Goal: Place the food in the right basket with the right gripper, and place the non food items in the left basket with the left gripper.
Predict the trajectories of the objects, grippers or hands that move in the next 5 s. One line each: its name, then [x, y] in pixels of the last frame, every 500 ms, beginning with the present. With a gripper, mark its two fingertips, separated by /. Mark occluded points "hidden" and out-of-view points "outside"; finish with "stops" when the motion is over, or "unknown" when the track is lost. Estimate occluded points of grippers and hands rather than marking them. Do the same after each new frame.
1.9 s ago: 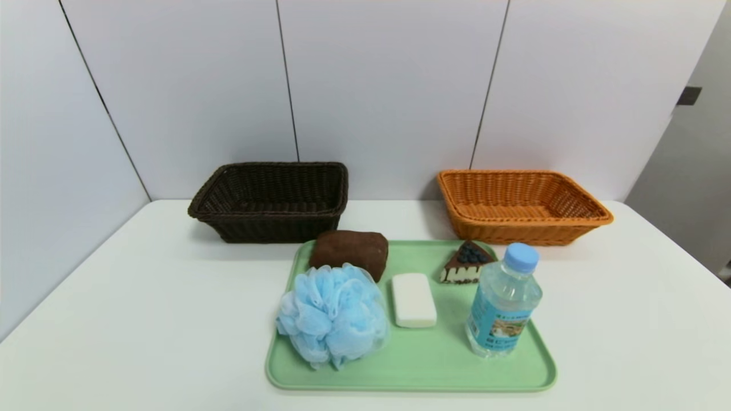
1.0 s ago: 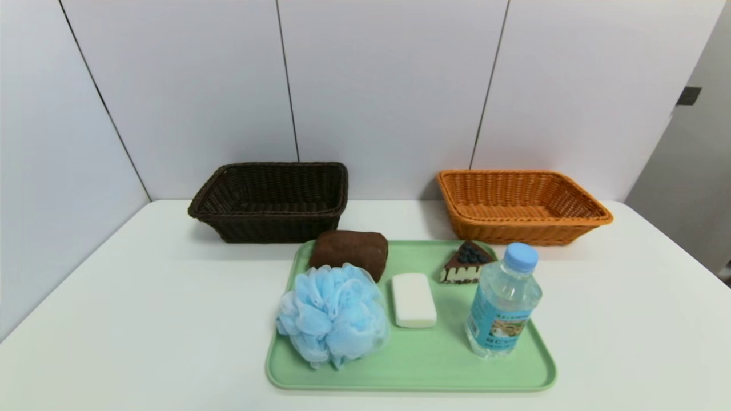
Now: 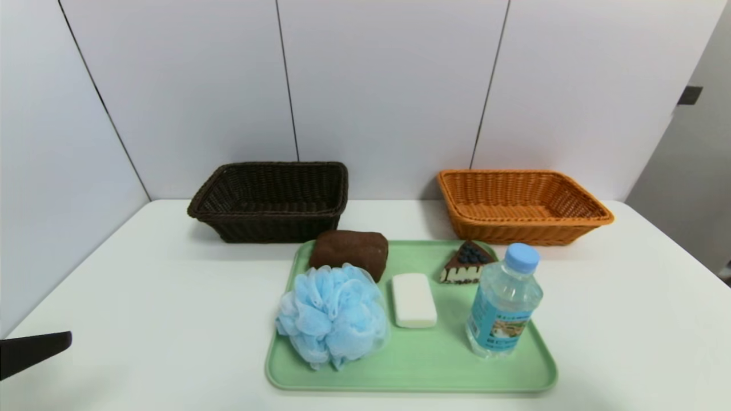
robot's left gripper: outside/[66, 335] [42, 335]/[114, 337] [68, 325]/[137, 328] [68, 337]/[138, 340] [66, 344]/[136, 349] [61, 339]/[132, 343] [54, 338]/[126, 343] [56, 339]/[128, 346] [58, 339]/[129, 347] [63, 339]/[132, 349] [66, 339]/[136, 350]
robot's right gripper: outside [678, 397]/[721, 387] [602, 362]/[664, 336] [579, 381]/[632, 337] [564, 394]/[606, 341] [513, 350]/[566, 315] [489, 321]/[548, 298] [474, 316]/[533, 295] [467, 310]/[527, 292] [465, 306]/[525, 290] [462, 305]/[522, 291]

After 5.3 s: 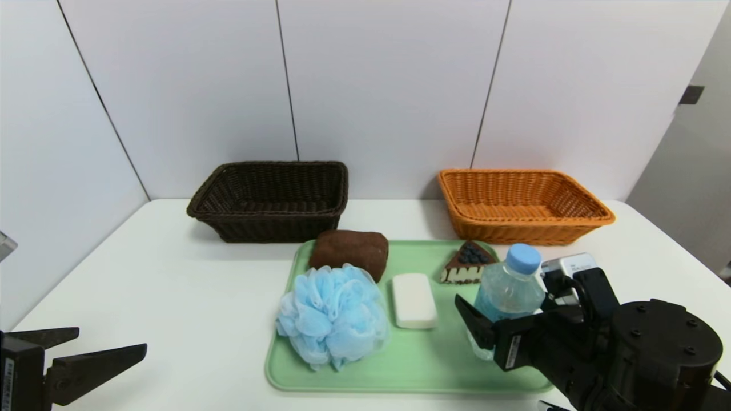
water bottle with blue cap: [504, 303] [504, 303] [503, 303] [501, 304] [499, 305] [527, 212] [554, 119] [525, 113] [495, 145] [489, 159] [485, 169]
robot's right gripper: [464, 301]/[524, 288] [462, 300]/[522, 287] [466, 297]/[514, 286] [474, 298]/[503, 291] [478, 288]/[506, 281] [492, 209]/[523, 205] [529, 99]/[559, 105] [509, 102]/[534, 106] [485, 137]/[506, 141] [479, 156]/[498, 159] [477, 158]/[497, 161]

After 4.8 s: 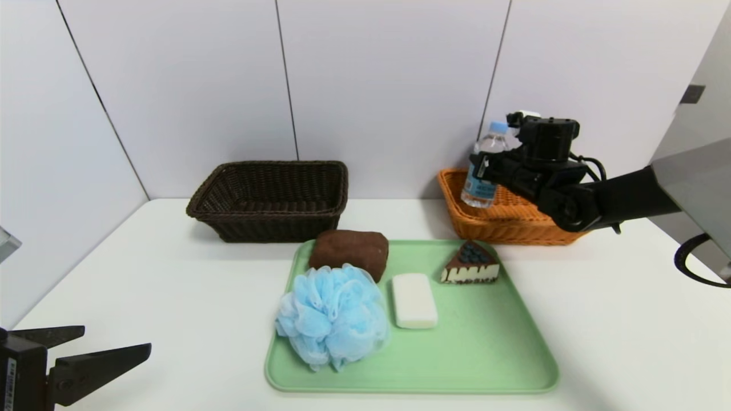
robot's left gripper: [74, 337]/[141, 350] [74, 338]/[141, 351] [74, 338]/[141, 351] [75, 339]/[142, 351] [72, 322]/[140, 328] [69, 303]/[138, 303] [90, 288]/[156, 291] [99, 300]/[165, 306] [101, 312]/[165, 320] [93, 318]/[157, 328] [87, 324]/[150, 336]
robot's right gripper: [477, 157]/[497, 160] [476, 163]/[496, 165] [470, 162]/[503, 165] [474, 149]/[516, 153] [447, 83]/[504, 93] [392, 159]/[459, 171] [354, 220]/[429, 227] [300, 277]/[380, 277] [285, 307]/[359, 302] [293, 328]/[359, 321] [298, 331]/[363, 325]

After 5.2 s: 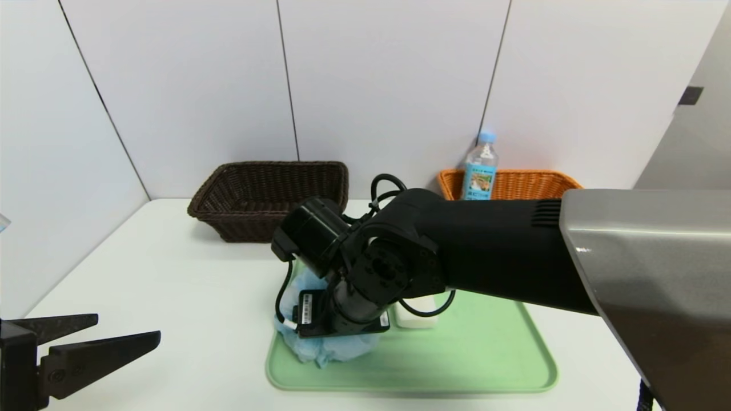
blue bath pouf: [328, 314] [333, 305] [327, 271] [299, 182] [288, 134] [297, 143] [305, 155] [306, 157] [302, 177] [298, 193] [298, 192]
robot's left gripper: [87, 324]/[150, 337] [87, 328]/[150, 341] [88, 331]/[151, 344] [96, 329]/[158, 344] [99, 331]/[161, 348] [101, 340]/[163, 359] [106, 344]/[167, 365] [108, 344]/[169, 366] [107, 343]/[168, 365] [102, 329]/[163, 351] [96, 295]/[159, 311]
robot's right gripper: [306, 329]/[359, 324] [324, 327]/[344, 325] [321, 307]/[339, 306] [284, 180]/[301, 181] [286, 152]/[299, 153] [294, 161]/[305, 161] [307, 172]/[316, 172] [299, 174]/[323, 172] [290, 173]/[326, 171] [292, 149]/[336, 149] [347, 131]/[401, 139]

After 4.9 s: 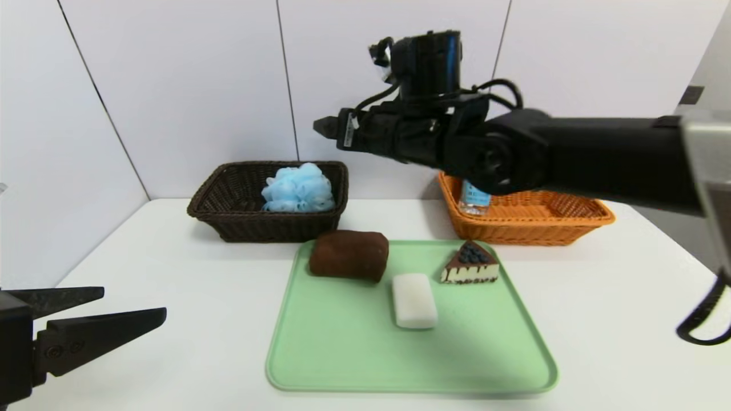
chocolate blueberry cake slice: [469, 265] [469, 265] [469, 265] [469, 265] [469, 265] [469, 265] [469, 265] [470, 264] [473, 263] [478, 269] [492, 250]
robot's left gripper: [93, 296]/[156, 312] [103, 311]/[165, 329] [95, 320]/[154, 343] [92, 319]/[151, 344] [94, 319]/[152, 344] [98, 324]/[155, 349] [100, 324]/[158, 350] [101, 325]/[158, 351] [96, 331]/[153, 358] [89, 331]/[145, 360] [81, 338]/[137, 369]
robot's right gripper: [324, 124]/[376, 130] [414, 167]/[478, 188] [456, 200]/[516, 245] [455, 223]/[512, 264] [452, 244]/[509, 283] [449, 249]/[502, 284] [447, 250]/[496, 284] [458, 258]/[488, 278] [466, 261]/[482, 272] [467, 264]/[485, 277] [481, 252]/[501, 268]

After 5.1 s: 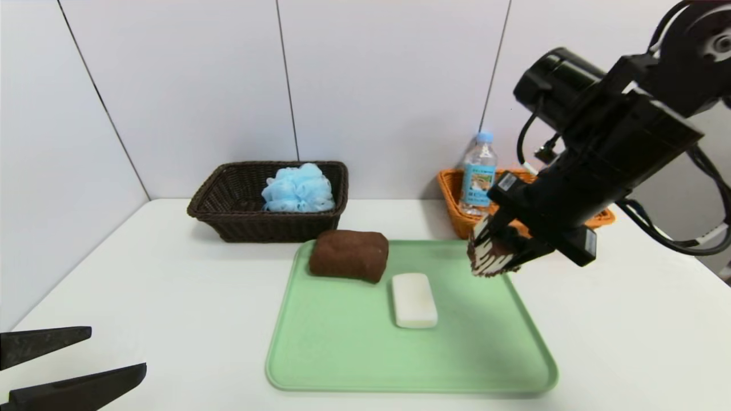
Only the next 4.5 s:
chocolate blueberry cake slice: [495, 247] [552, 148] [555, 150] [535, 180] [531, 187] [529, 196] [527, 203] stops
robot's left gripper: [80, 339]/[136, 370] [80, 339]/[135, 371] [86, 336]/[143, 366] [90, 340]/[147, 370] [92, 339]/[149, 368] [92, 339]/[149, 368] [87, 332]/[144, 361] [80, 286]/[142, 304] [185, 221]/[260, 230] [319, 253]/[393, 263]
robot's right gripper: [487, 244]/[508, 260] [551, 143]/[566, 159] [555, 149]/[566, 162] [534, 177]/[544, 189] [532, 186]/[542, 197] [526, 186]/[544, 205] [526, 172]/[554, 202] [541, 116]/[587, 150] [615, 97]/[687, 104] [682, 196]/outside

